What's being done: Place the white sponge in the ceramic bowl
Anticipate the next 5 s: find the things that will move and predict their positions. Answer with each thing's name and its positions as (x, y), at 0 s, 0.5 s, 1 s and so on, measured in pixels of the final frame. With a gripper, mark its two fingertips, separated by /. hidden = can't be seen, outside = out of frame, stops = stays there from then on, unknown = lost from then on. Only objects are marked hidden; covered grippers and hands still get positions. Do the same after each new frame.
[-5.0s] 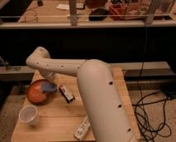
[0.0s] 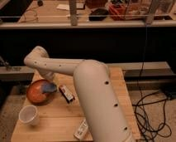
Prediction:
robot's right gripper: (58, 86)/(52, 83) (59, 86)/(52, 83) (58, 86)/(53, 84) (59, 87)/(52, 84) (59, 87)/(52, 84) (59, 87)/(52, 84) (58, 86)/(54, 84) (58, 86)/(55, 84) (58, 86)/(56, 85) stops

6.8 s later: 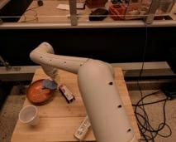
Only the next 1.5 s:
blue-grey sponge: (50, 85) (48, 86) (45, 88) (43, 90)
robot's right gripper: (57, 83)/(56, 82) (57, 83)/(53, 79) (56, 87)/(46, 75) (55, 87)/(44, 75)

